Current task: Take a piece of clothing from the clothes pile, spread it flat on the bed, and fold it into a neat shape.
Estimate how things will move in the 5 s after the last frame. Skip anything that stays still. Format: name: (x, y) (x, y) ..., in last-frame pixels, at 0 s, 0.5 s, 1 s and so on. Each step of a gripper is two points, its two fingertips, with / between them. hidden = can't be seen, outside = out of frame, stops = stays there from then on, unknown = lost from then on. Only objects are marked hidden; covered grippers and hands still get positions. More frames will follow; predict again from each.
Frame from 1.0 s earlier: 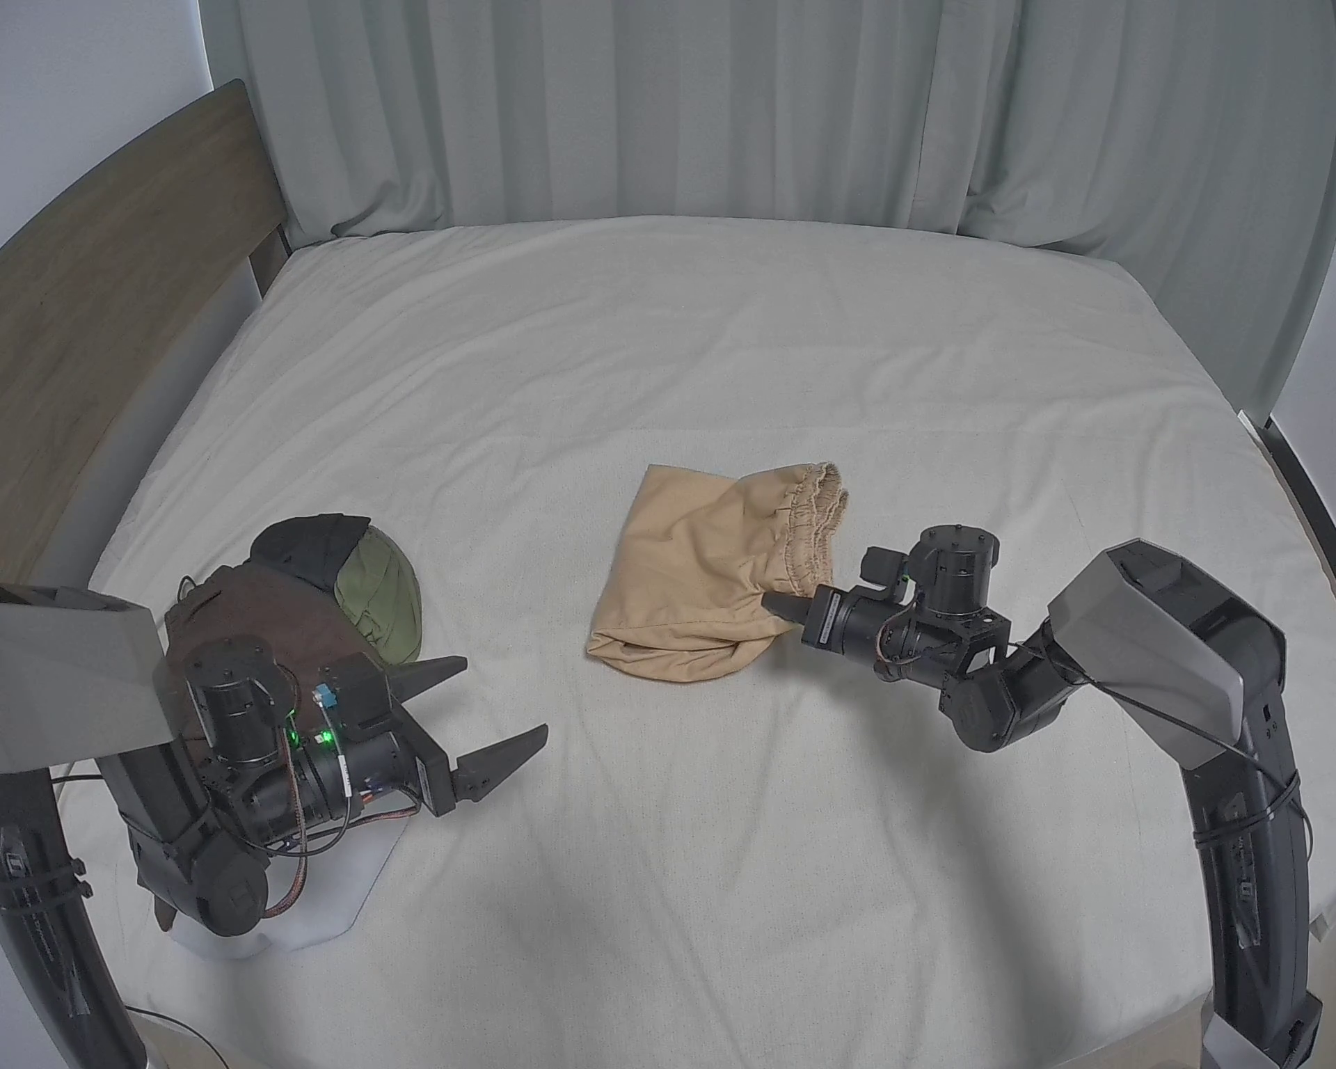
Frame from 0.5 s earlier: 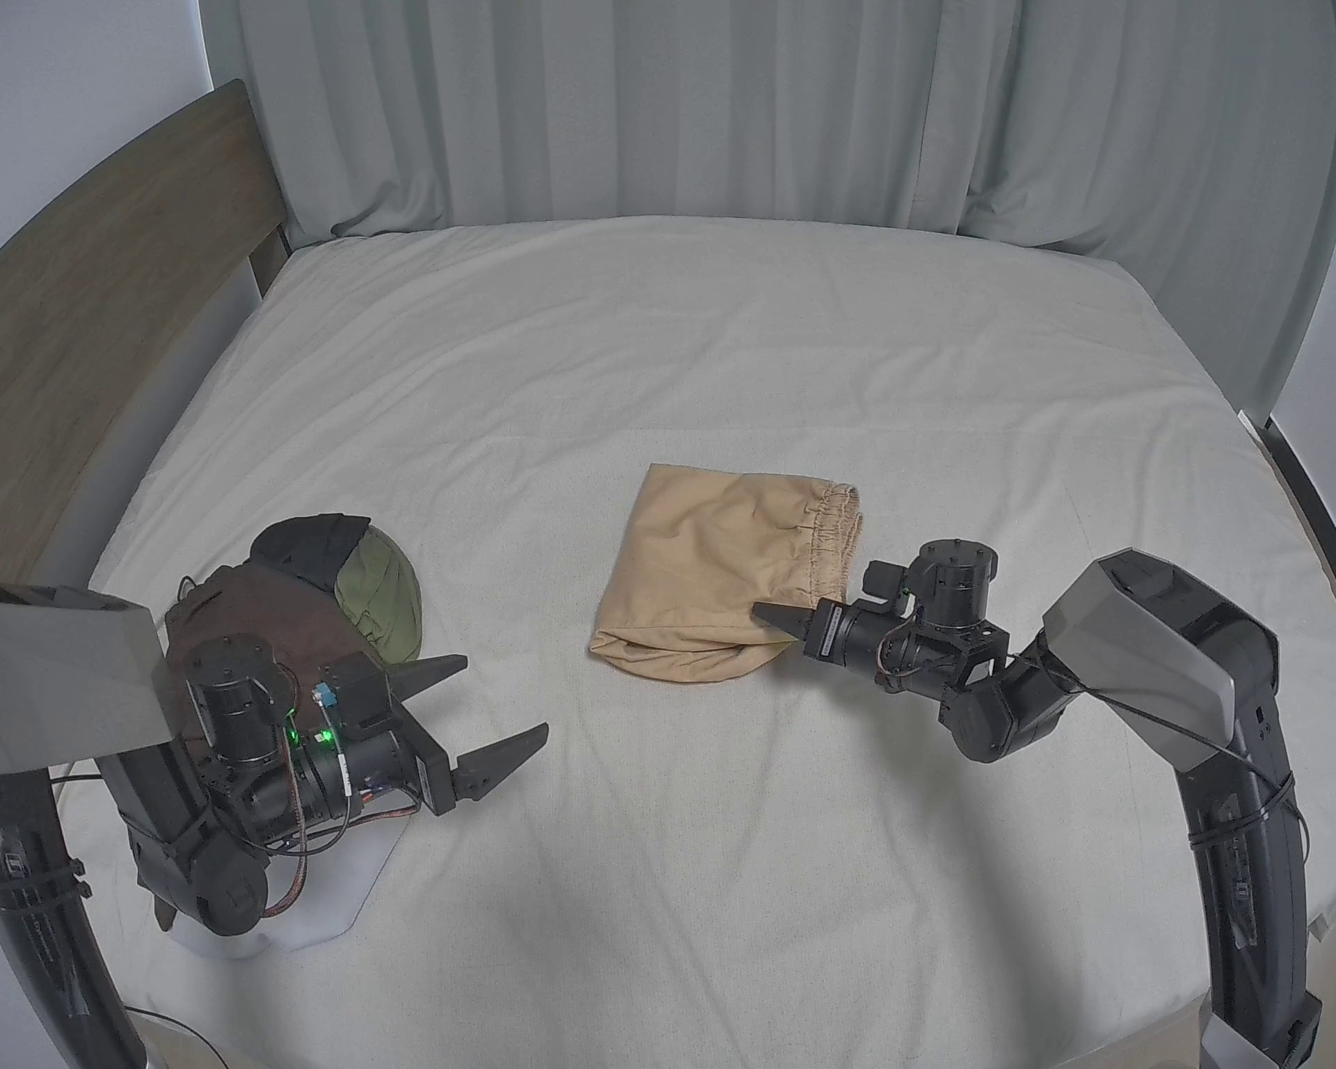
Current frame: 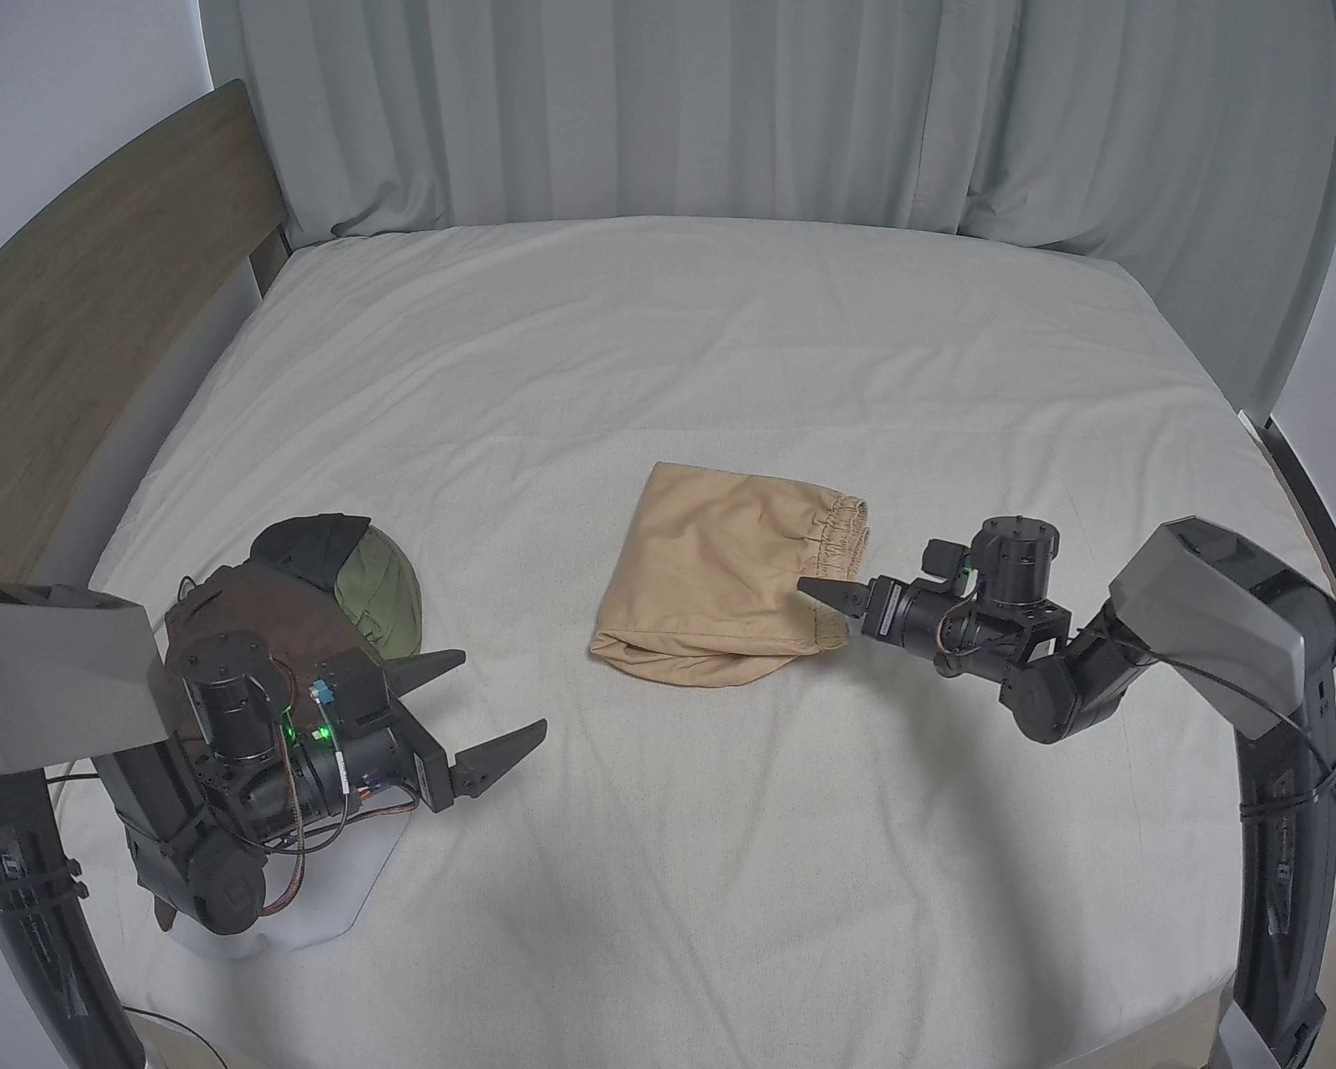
robot's left gripper: (466, 660)/(542, 728) (465, 659)/(542, 727) (465, 659)/(542, 728) (466, 659)/(543, 728) (472, 659)/(549, 733) (477, 689)/(548, 805) (393, 675)/(478, 860) (209, 628)/(298, 806) (111, 776)/(203, 935) (50, 845)/(157, 990) (77, 885)/(192, 985)
robot's right gripper: (803, 579)/(858, 597) (796, 545)/(854, 562) (765, 576)/(824, 590) (760, 592)/(818, 604) (789, 570)/(850, 577) (931, 574)/(996, 534) (1200, 553)/(1234, 483) outside outside outside (1290, 865)/outside

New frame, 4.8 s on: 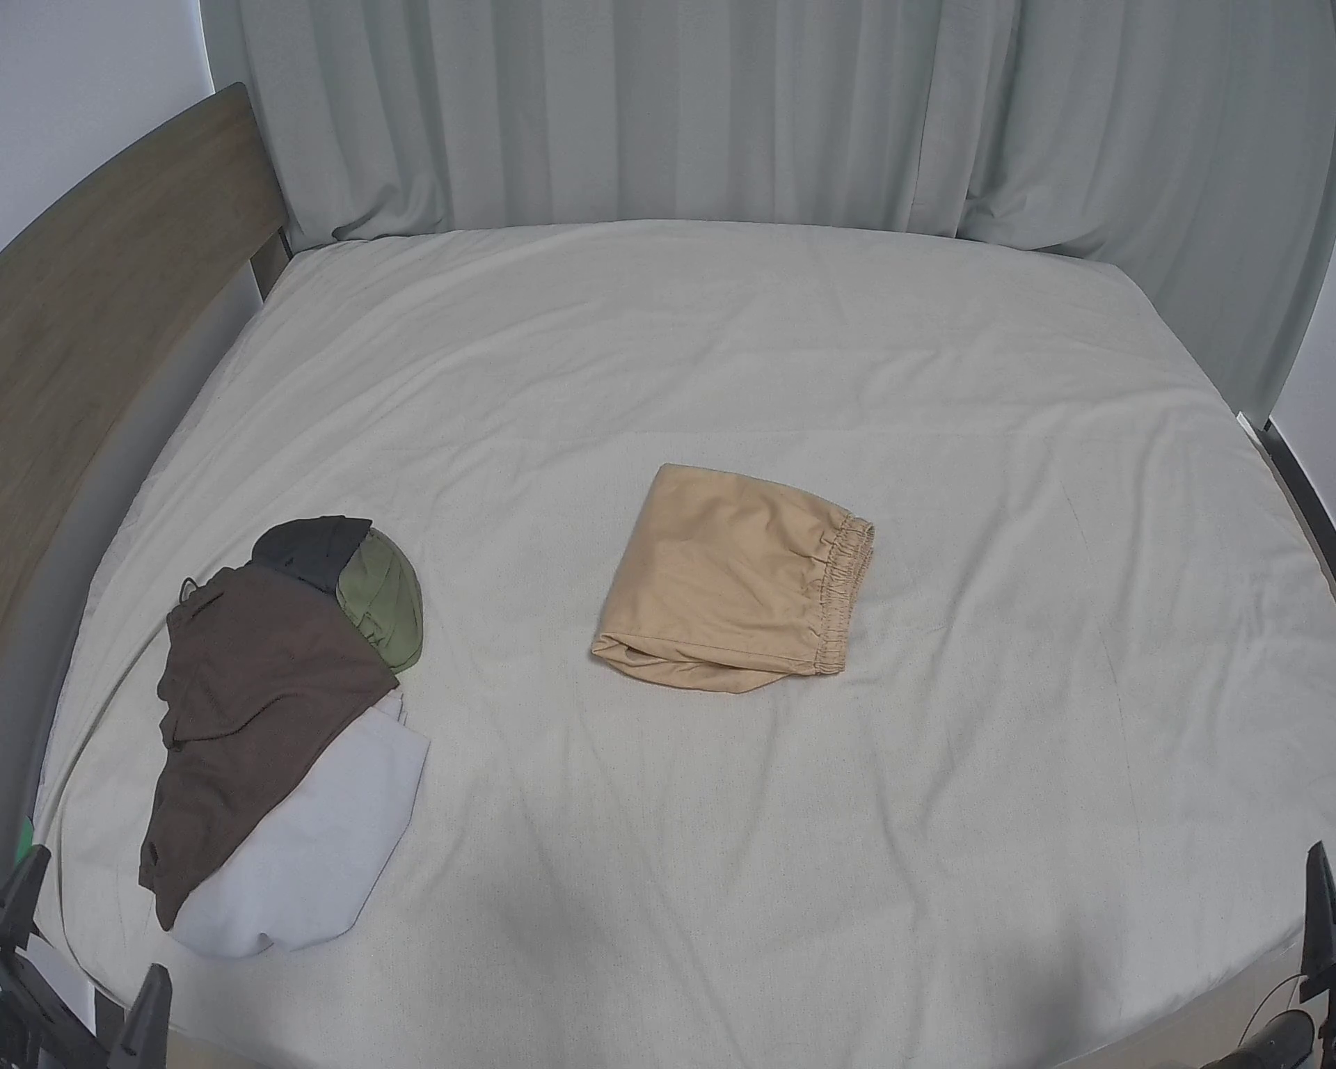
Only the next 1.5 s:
robot's left gripper: (46, 848)/(154, 962) (69, 884)/(179, 976) (57, 894)/(152, 946) (58, 896)/(152, 947)
robot's right gripper: (1320, 843)/outside (1274, 881)/outside (1273, 880)/outside (1262, 891)/(1329, 846)

